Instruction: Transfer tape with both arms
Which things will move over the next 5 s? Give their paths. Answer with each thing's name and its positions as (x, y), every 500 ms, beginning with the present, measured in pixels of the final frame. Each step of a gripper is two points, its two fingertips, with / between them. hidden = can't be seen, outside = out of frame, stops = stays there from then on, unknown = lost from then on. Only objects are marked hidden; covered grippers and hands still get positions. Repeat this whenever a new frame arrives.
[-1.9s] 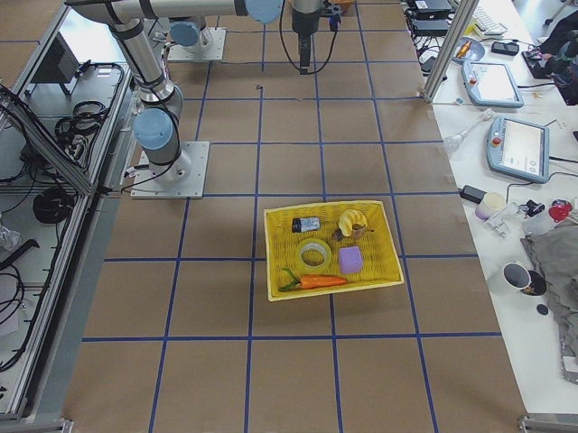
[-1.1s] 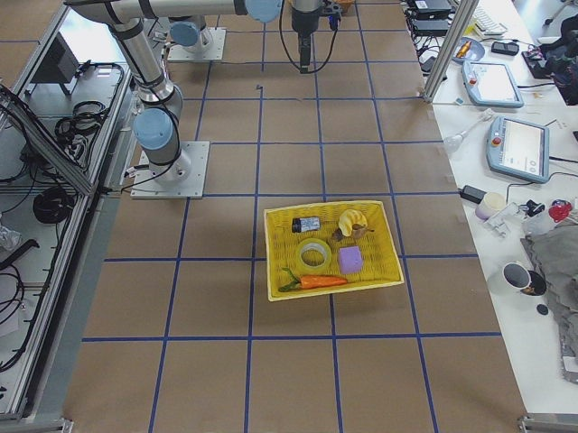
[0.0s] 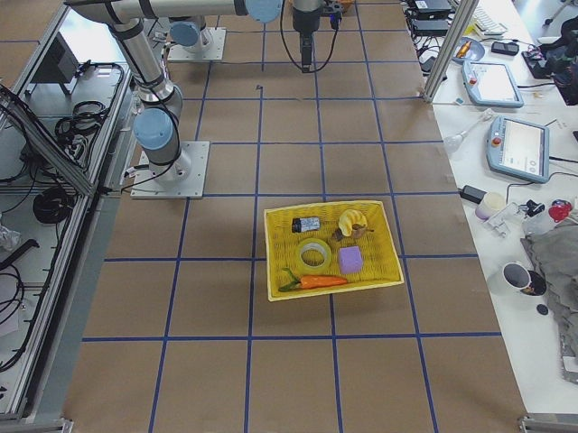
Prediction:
robot's right gripper: (305, 54)/(305, 72) (304, 55)/(305, 72) (305, 55)/(305, 72) (305, 56)/(306, 73) (309, 71)/(310, 88) (315, 114)/(320, 134) (311, 177)/(324, 201) (301, 219)/(311, 243) (297, 235)/(304, 259) (296, 239)/(303, 263) (297, 240)/(304, 263)

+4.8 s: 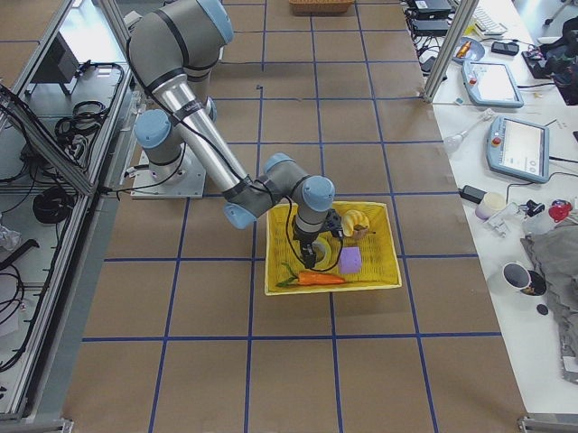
yellow tape roll: (313, 253) (314, 253) (314, 252) (314, 252) (316, 240) (321, 212) (326, 185) (331, 155) (338, 122) (342, 95) (339, 95)
robot's right gripper: (297, 241)/(303, 262) (298, 237)/(305, 261) (300, 231)/(308, 255) (299, 233)/(307, 257) (298, 237)/(304, 256) (294, 238)/(296, 244) (306, 205)/(308, 211) (332, 131)/(332, 136) (345, 95)/(344, 99) (345, 87)/(344, 90) (341, 87)/(339, 90)

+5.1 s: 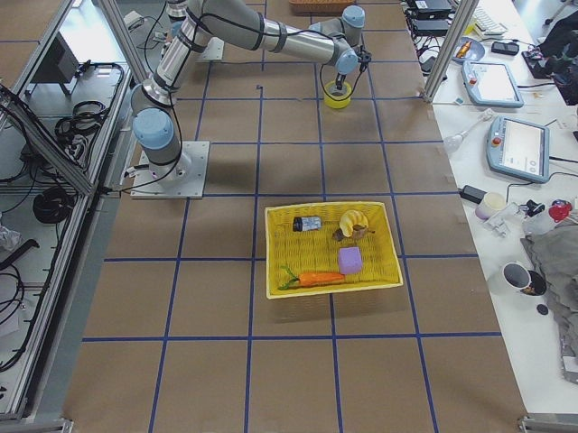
yellow tape roll: (338, 95) (337, 95) (337, 95) (337, 95) (337, 95) (339, 85) (341, 74) (342, 68) hidden hidden hidden
robot's left gripper: outside outside outside/(321, 6) (331, 36)/(335, 47) (337, 68)/(340, 79) (336, 85)/(337, 90) (339, 77)/(339, 80) (346, 29)/(346, 32) outside outside outside
robot's right gripper: (340, 86)/(339, 90) (343, 74)/(338, 85) (347, 58)/(345, 74) (329, 67)/(326, 86) (315, 71)/(311, 89) (311, 71)/(308, 88) (310, 64)/(307, 82) stops

